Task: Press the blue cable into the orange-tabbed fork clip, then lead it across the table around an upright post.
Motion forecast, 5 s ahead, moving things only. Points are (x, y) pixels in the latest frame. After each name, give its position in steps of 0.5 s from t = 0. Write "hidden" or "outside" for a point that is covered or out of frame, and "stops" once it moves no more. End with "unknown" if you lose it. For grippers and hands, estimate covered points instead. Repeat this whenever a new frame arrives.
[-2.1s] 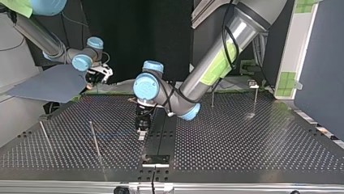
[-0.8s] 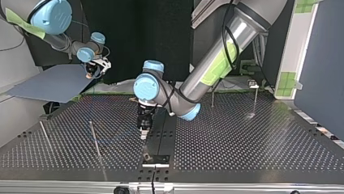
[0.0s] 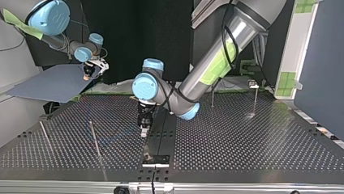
blue cable: (130, 129) (129, 127) (128, 128) (126, 129) (124, 130) (123, 130) (123, 123) (122, 115) (126, 102) (146, 69) (156, 55)
robot's left gripper: (144, 132) (144, 129) (144, 129) (143, 128) (145, 128) (146, 129) (140, 120) (133, 109) (126, 104) (135, 113) (139, 128)
robot's right gripper: (88, 76) (87, 75) (92, 71) (100, 65) (109, 57) (113, 50) (105, 58) (98, 63) (91, 66) (89, 65) (90, 68)

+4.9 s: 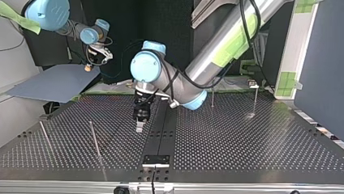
blue cable: (156, 54) (156, 63) (155, 70) (154, 74) (154, 76) (154, 75) (154, 75) (154, 76) (152, 83) (151, 90) (150, 96)
robot's left gripper: (139, 127) (131, 131) (117, 137) (107, 134) (119, 131) (126, 131) (126, 130) (130, 130) (130, 131) (131, 130) (135, 133)
robot's right gripper: (89, 68) (90, 70) (89, 72) (90, 72) (90, 72) (90, 71) (90, 72) (91, 75) (89, 85) (87, 99) (83, 103)

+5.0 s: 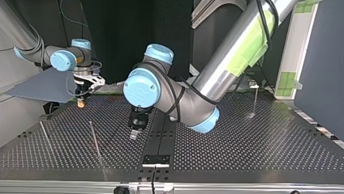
blue cable: (150, 96) (145, 100) (140, 103) (134, 105) (127, 106) (123, 105) (121, 104) (122, 105) (123, 107) (124, 114) (125, 123)
robot's left gripper: (135, 133) (136, 132) (136, 132) (136, 131) (134, 120) (124, 109) (104, 107) (97, 109) (109, 119) (114, 127) (121, 138)
robot's right gripper: (83, 103) (75, 104) (63, 109) (51, 108) (29, 111) (21, 111) (23, 111) (23, 112) (24, 112) stops

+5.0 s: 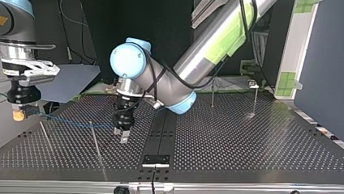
blue cable: (125, 123) (128, 131) (128, 136) (129, 135) (131, 135) (133, 133) (136, 130) (139, 132) (139, 133) (138, 134) (136, 135)
robot's left gripper: (121, 138) (127, 144) (133, 148) (135, 147) (134, 146) (133, 141) (134, 137) (139, 138) (144, 139) (146, 139) (148, 138)
robot's right gripper: (26, 113) (29, 124) (28, 132) (26, 135) (32, 142) (45, 142) (63, 135) (78, 123) (91, 106) (96, 100) (97, 92)

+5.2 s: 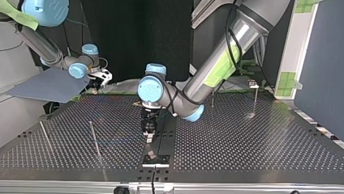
blue cable: (135, 135) (133, 136) (132, 135) (132, 132) (132, 128) (132, 126) (132, 128) (132, 124) stops
robot's left gripper: (148, 138) (149, 138) (150, 137) (148, 134) (145, 126) (149, 121) (151, 123) (141, 115) (121, 111) (109, 110) (104, 112)
robot's right gripper: (97, 90) (95, 85) (93, 84) (94, 83) stops

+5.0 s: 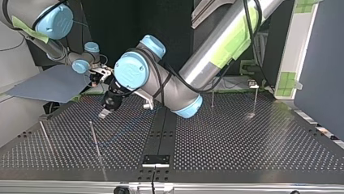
robot's left gripper: (104, 112) (104, 112) (107, 113) (117, 114) (126, 117) (132, 118) (140, 122) (144, 122) (145, 114) (151, 102) (152, 92)

